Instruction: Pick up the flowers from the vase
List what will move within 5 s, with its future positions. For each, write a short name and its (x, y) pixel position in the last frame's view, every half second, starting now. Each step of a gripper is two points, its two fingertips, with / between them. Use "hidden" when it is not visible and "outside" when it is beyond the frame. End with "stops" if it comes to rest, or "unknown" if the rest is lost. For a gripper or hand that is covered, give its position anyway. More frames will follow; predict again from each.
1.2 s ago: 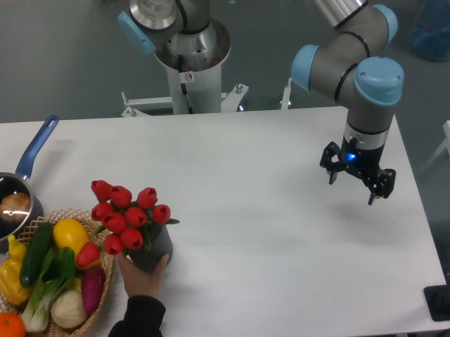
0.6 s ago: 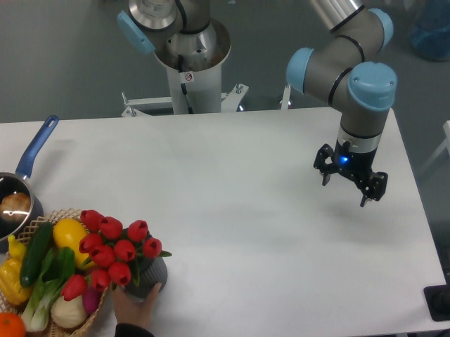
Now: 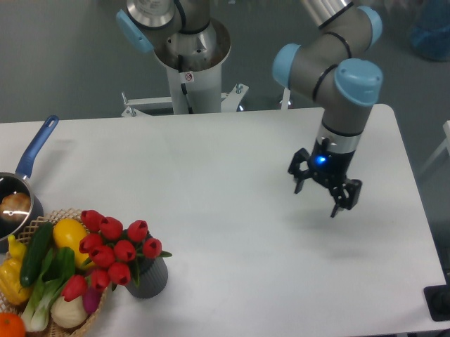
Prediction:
red tulip bouquet: (115, 251) (115, 251) (115, 251) (115, 251) (114, 251) (109, 251) (93, 251) (97, 244) (102, 237) (117, 209) (133, 180)
dark grey ribbed vase: (142, 267) (142, 267) (142, 267) (142, 267) (142, 267) (140, 266) (134, 263) (135, 258) (136, 254) stops
gripper: (333, 212)/(299, 191) (260, 236)/(227, 210) (209, 245)/(177, 212) (176, 257)/(148, 218) (153, 264)/(128, 224) (122, 260)/(107, 231) (112, 247)/(109, 240) (120, 241)/(117, 236) (119, 235)/(116, 230) (127, 210)/(124, 205) (142, 186)/(138, 179)

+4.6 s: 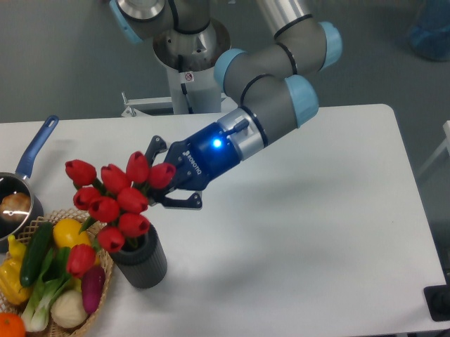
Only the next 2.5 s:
red tulip bouquet: (120, 205) (135, 177) (161, 169) (230, 191) (290, 221) (314, 233)
gripper: (128, 207)/(125, 202) (144, 183)/(140, 176) (159, 174)/(154, 167) (230, 188)/(225, 182) (291, 210)/(283, 206) (330, 212)/(323, 210)

